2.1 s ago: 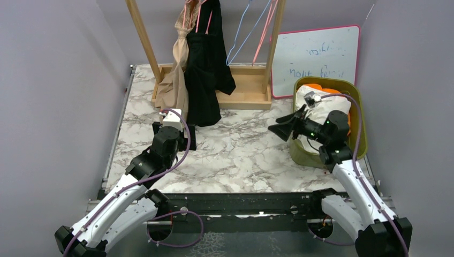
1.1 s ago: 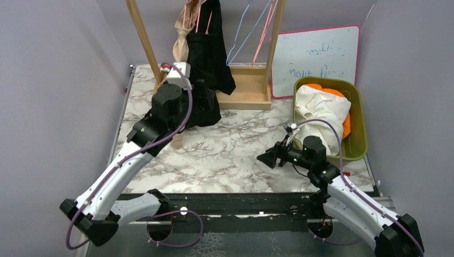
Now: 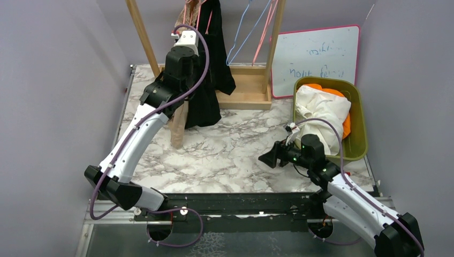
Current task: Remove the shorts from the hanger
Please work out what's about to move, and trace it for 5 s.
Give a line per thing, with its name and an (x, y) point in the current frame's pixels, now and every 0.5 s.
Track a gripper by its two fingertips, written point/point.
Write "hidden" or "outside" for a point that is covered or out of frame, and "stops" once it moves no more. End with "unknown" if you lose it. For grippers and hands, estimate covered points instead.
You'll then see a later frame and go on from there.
black shorts: (208, 70) (208, 70) (208, 70) (208, 69) (209, 68) (210, 69) (210, 72) (207, 98) (218, 117) (228, 133) (235, 139)
pink wire hanger: (203, 19) (203, 19) (204, 19) (206, 19) (208, 18) (209, 17) (208, 29) (205, 75) (223, 108) (240, 131) (247, 138)
robot's left gripper: (188, 68)/(207, 69) (188, 58)/(200, 59) (197, 56)/(202, 57) (198, 57)/(199, 57) (201, 55)/(202, 55) (200, 51)/(200, 51) (198, 63)/(199, 63) (190, 113)/(191, 113) (203, 144)/(204, 145) (211, 164)/(211, 165) (213, 168)/(214, 168)
robot's right gripper: (259, 157)/(268, 153) (259, 158)/(268, 154) (259, 158)/(268, 154) (259, 158)/(269, 155) (259, 159)/(269, 155) (259, 159)/(269, 156) (259, 159)/(269, 156) (259, 157)/(269, 153) (259, 151)/(266, 144) (265, 142)/(273, 130) (250, 133)/(256, 124)

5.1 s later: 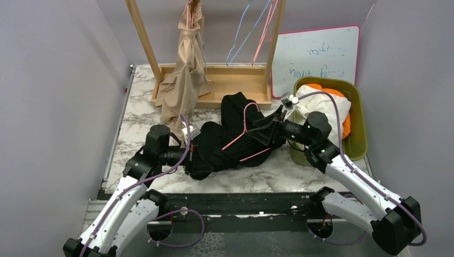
black shorts: (236, 139) (236, 139) (236, 139) (236, 139) (236, 139) (236, 140) (240, 141) (240, 146) (242, 149) stops
pink wire hanger: (248, 139) (249, 139) (253, 141) (255, 143) (255, 144) (255, 145) (256, 144) (253, 142) (252, 144) (251, 151) (242, 156)
robot's left gripper: (214, 168)/(214, 169) (214, 168)/(214, 169) (209, 152)/(216, 159) (222, 149)/(229, 155) (219, 136)/(229, 142) (226, 143)/(226, 143) (211, 139)/(211, 139) (193, 138)/(193, 138) (195, 142)/(201, 142) (205, 141)/(219, 148) (226, 157)/(231, 163)
robot's right gripper: (248, 132)/(253, 123) (238, 128)/(241, 125) (245, 126)/(245, 125) (246, 130)/(246, 129) (245, 132)/(246, 132) (246, 134)/(246, 133) (253, 130)/(254, 129) (263, 128)/(264, 127) (258, 130)/(259, 130) (249, 137)/(249, 137) (244, 144)/(244, 143)

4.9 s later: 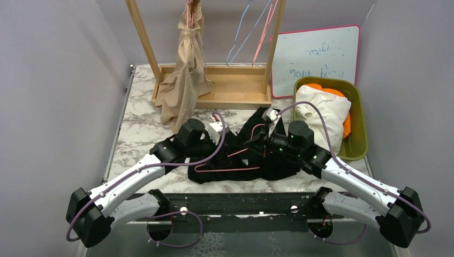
pink wire hanger: (243, 156) (236, 155) (226, 143) (217, 131) (218, 131) (217, 130) (218, 132) (218, 133) (216, 133) (219, 129) (222, 123)
robot's left gripper: (224, 154)/(231, 163) (227, 159)/(227, 159) (215, 151)/(215, 151) (208, 144)/(208, 144) (211, 145)/(211, 145) (212, 144)/(212, 144) (211, 146)/(211, 146) (210, 147)/(210, 147) (210, 146)/(210, 146) (204, 148)/(211, 149) (199, 157)/(206, 158)
robot's right gripper: (244, 143)/(245, 143) (244, 142)/(248, 137) (258, 136)/(265, 132) (237, 141)/(242, 139) (213, 133)/(218, 134) (211, 131)/(214, 133) (209, 132)/(211, 133) (208, 132)/(210, 134) (207, 133)/(209, 133) (208, 130)/(209, 130) (212, 120)/(213, 121)

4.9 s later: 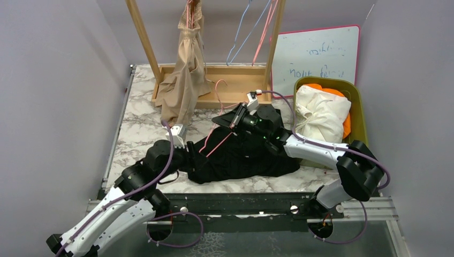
pink wire hanger: (223, 123) (221, 126) (210, 109) (218, 80) (223, 55) (226, 33) (229, 23) (228, 18) (229, 20) (227, 22) (227, 24)
robot's left gripper: (199, 157)/(207, 158) (202, 159)/(202, 159) (197, 147)/(197, 147) (195, 125)/(195, 125) (206, 100)/(206, 100) (201, 70)/(201, 70) (210, 58)/(210, 58) (210, 52)/(210, 52) (210, 55)/(213, 56) (195, 72)/(213, 77) (182, 91)/(205, 96)
robot's right gripper: (212, 120)/(213, 120) (212, 122)/(212, 123) (211, 126)/(215, 128) (244, 136)/(250, 138) (256, 146)/(263, 147) (260, 150)/(268, 150) (261, 150)/(269, 151) (261, 151)/(269, 152) (261, 151)/(269, 152) (258, 152)/(271, 152) (249, 156)/(266, 156)

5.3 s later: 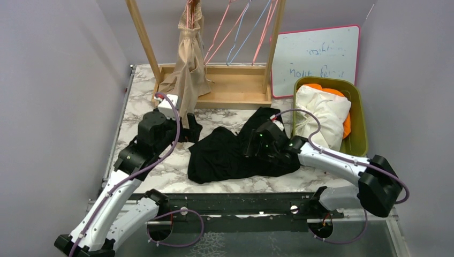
black shorts: (245, 151) (244, 151) (243, 150) (235, 155) (228, 160) (227, 162) (228, 160) (233, 159) (247, 150) (276, 127) (310, 103)
robot's left gripper: (180, 121)/(201, 125) (181, 134)/(201, 137) (175, 133)/(196, 134) stops
robot's right gripper: (245, 152)/(263, 157) (238, 149)/(256, 156) (246, 154)/(254, 156) (241, 156)/(242, 156) (241, 156)/(243, 155) (232, 170)/(248, 160) (229, 162)/(246, 156) (246, 158)/(248, 158) (256, 137)/(259, 137) (278, 112)/(281, 112) (316, 83)/(319, 83)

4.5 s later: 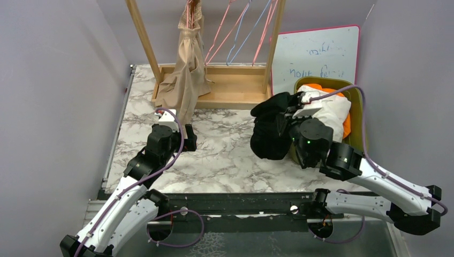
black shorts: (277, 126) (311, 102) (329, 101) (339, 104) (334, 112) (318, 122) stops
robot's right gripper: (279, 111)/(282, 111) (316, 83)/(320, 83) (350, 84)/(353, 85) (364, 88)/(368, 90) (337, 102)/(340, 103) (329, 108)/(332, 110) (318, 108)/(329, 113) (322, 103)/(330, 106) (313, 103)/(328, 109) (297, 100)/(311, 101) (273, 128)/(277, 124)

